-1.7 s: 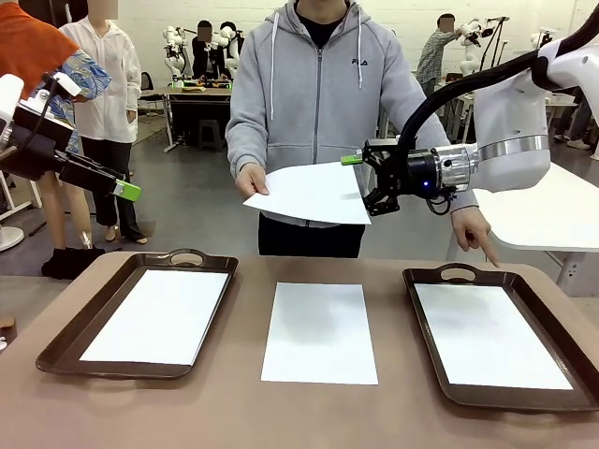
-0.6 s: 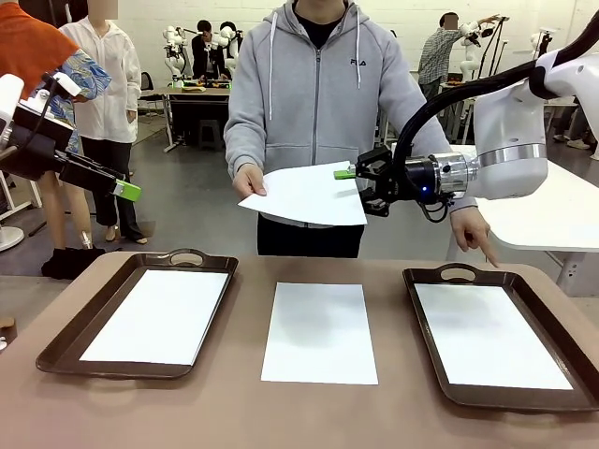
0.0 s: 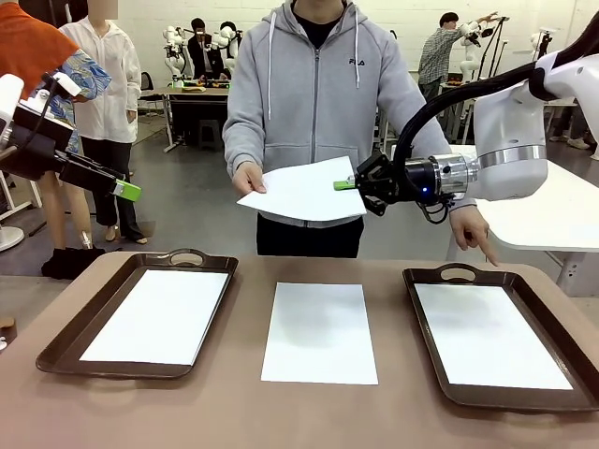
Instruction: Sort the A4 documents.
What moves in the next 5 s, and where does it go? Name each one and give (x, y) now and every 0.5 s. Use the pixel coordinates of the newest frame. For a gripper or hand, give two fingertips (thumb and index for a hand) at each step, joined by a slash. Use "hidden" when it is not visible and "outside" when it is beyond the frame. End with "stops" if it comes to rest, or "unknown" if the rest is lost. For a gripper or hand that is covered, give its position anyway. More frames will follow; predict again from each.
white A4 sheet: (305, 190) (306, 191) (306, 193) (312, 200) (330, 196) (354, 203) (400, 234) (419, 282) (439, 297) (463, 306) (479, 316)
hand on the left: (264, 192)/(257, 196) (265, 190)/(257, 196) (264, 188)/(256, 195) (243, 196)/(232, 202) (244, 221)/(236, 225) (255, 237)/(249, 239) (256, 238)/(249, 239) stops
robot's right gripper: (335, 187)/(335, 186) (337, 188)/(337, 187) (338, 188)/(338, 187) (338, 188)/(338, 187) (342, 179)/(343, 179) (368, 180)/(368, 180) (418, 206)/(418, 205) (435, 246)/(435, 245) (446, 287)/(446, 287) (482, 287)/(482, 287) (503, 300)/(502, 300)

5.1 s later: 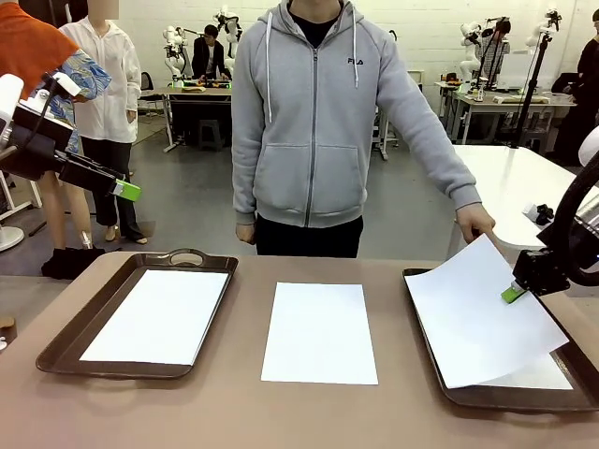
white A4 sheet: (481, 317) (490, 319) (489, 322) (489, 324) (490, 327) (490, 330) stops
hand on the right: (470, 242)/(504, 258) (472, 243)/(505, 257) (471, 242)/(505, 256) (471, 241)/(505, 255) (471, 241)/(505, 254) (471, 241)/(505, 254) (470, 242)/(504, 256) (472, 242)/(506, 256) (474, 243)/(507, 257) (405, 230)/(413, 237) (362, 245)/(369, 252)
robot's right gripper: (506, 300)/(505, 300) (512, 301)/(512, 301) (514, 306)/(514, 306) (512, 314)/(512, 314) (524, 320)/(510, 314) (539, 318)/(511, 309) (549, 314)/(513, 305) (549, 315)/(513, 305) (549, 315)/(513, 305) (549, 315)/(513, 305) (553, 297)/(518, 289)

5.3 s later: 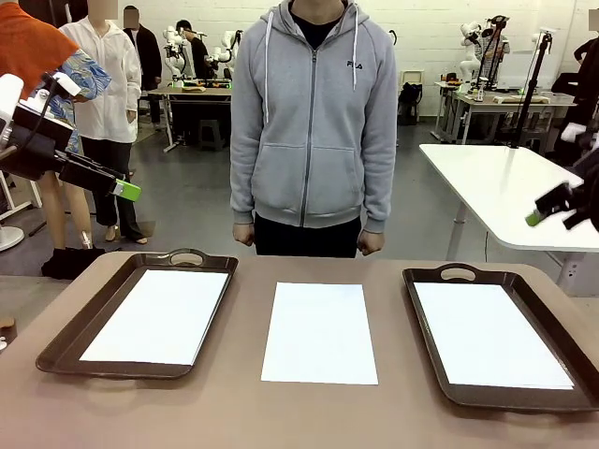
white A4 sheet: (319, 332) (319, 332) (319, 332) (319, 332) (319, 332) (319, 332) (314, 330) (319, 283) (323, 236) (327, 189) (322, 186)
hand on the left: (251, 244)/(243, 243) (251, 244)/(243, 243) (251, 244)/(243, 243) (252, 244)/(244, 243) (265, 261)/(253, 266) (282, 283)/(263, 294) (285, 290)/(270, 291) (285, 252)/(272, 255) (284, 214)/(275, 219) (284, 176)/(277, 183) (288, 180)/(283, 188)
hand on the right: (359, 248)/(366, 254) (359, 246)/(366, 253) (359, 246)/(366, 253) (360, 247)/(366, 253) (357, 259)/(366, 272) (353, 273)/(367, 296) (353, 278)/(357, 287) (357, 246)/(363, 254) (362, 214)/(370, 221) (366, 182)/(377, 188) (367, 178)/(376, 189)
robot's right gripper: (563, 232)/(529, 228) (520, 180)/(507, 177) (531, 167)/(530, 170) (520, 178)/(520, 181) stops

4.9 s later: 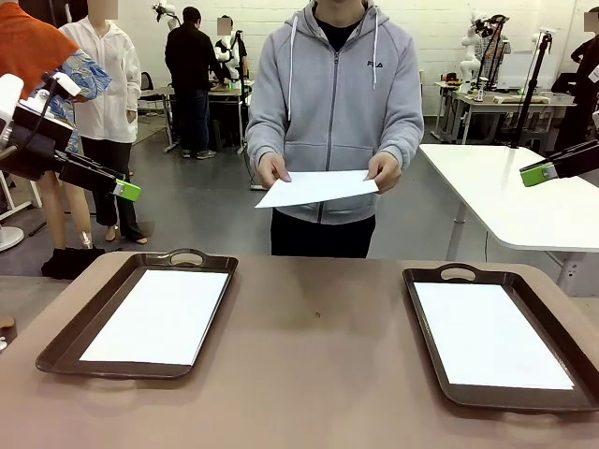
white A4 sheet: (320, 187) (329, 182) (316, 181) (314, 190) (317, 194) stops
hand on the left: (289, 181)/(280, 187) (281, 176)/(296, 190) (267, 175)/(284, 191) (271, 186)/(284, 198) (276, 190)/(284, 199) (274, 191)/(281, 200) (270, 194)/(274, 200) stops
hand on the right: (367, 179)/(376, 190) (365, 176)/(374, 185) (469, 160)/(490, 162) (466, 246)/(497, 264) (472, 250)/(502, 267) (471, 252)/(499, 268) (467, 250)/(496, 267) (466, 249)/(496, 266) (467, 246)/(499, 263) stops
robot's right gripper: (522, 177)/(522, 180) (522, 177)/(522, 180) (522, 177)/(522, 180) (522, 177)/(522, 180) (522, 177)/(522, 180) (522, 177)/(522, 180) (522, 177)/(522, 180) (521, 178)/(521, 181) (469, 193)/(468, 182) (432, 221)/(423, 188) (387, 219)/(380, 178)

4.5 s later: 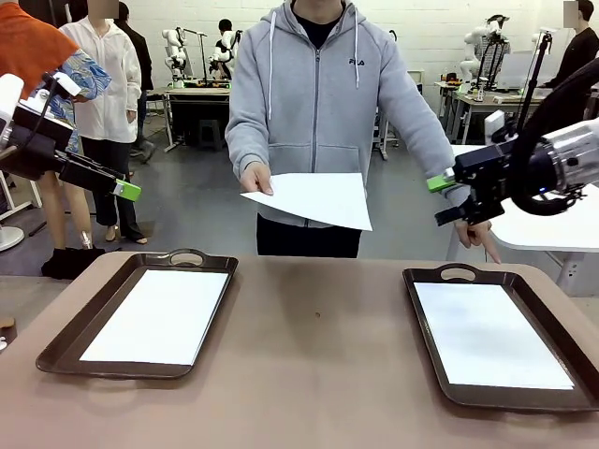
white A4 sheet: (314, 197) (315, 196) (315, 195) (315, 194) (314, 195) (312, 195) (310, 196) (310, 197) (308, 198) (312, 202) (330, 215)
hand on the left: (271, 195)/(273, 200) (271, 193)/(272, 199) (271, 192)/(272, 198) (271, 192)/(271, 198) (270, 192)/(270, 198) (269, 193)/(268, 198) (269, 193)/(265, 199) (268, 193)/(263, 199) (267, 192)/(260, 199) (265, 197)/(256, 203) (255, 225)/(248, 228)
robot's right gripper: (432, 221)/(423, 188) (387, 219)/(380, 178) (367, 223)/(362, 181) (352, 215)/(350, 172) (344, 209)/(342, 176) (339, 197)/(339, 183) (340, 191)/(340, 189) stops

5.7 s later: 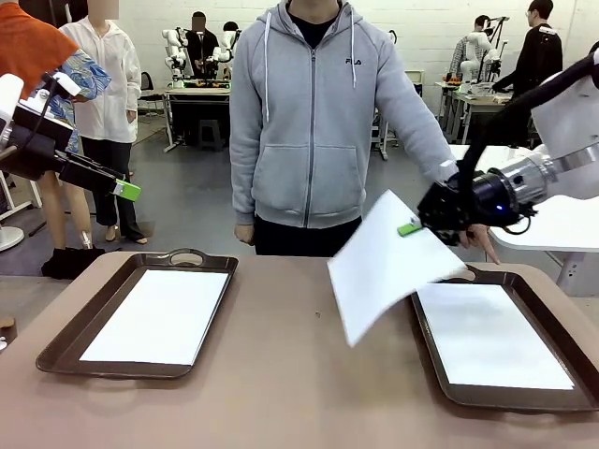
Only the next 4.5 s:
white A4 sheet: (386, 263) (435, 281) (450, 296) (459, 307) (471, 313) (484, 320) (484, 323) (485, 326) stops
hand on the right: (466, 247)/(498, 264) (467, 243)/(499, 260) (468, 241)/(500, 256) (469, 241)/(502, 254) (471, 241)/(505, 254) (474, 240)/(508, 254) (474, 240)/(508, 254) (474, 239)/(507, 254) (468, 239)/(499, 253) (463, 238)/(490, 251)
robot's right gripper: (399, 233)/(399, 233) (444, 251)/(444, 251) (456, 274)/(456, 274) (473, 284)/(473, 284) (490, 299)/(490, 299) (501, 301)/(501, 301) (502, 312)/(502, 311) (507, 317)/(506, 316) (510, 318)/(501, 311) (525, 320)/(502, 304)

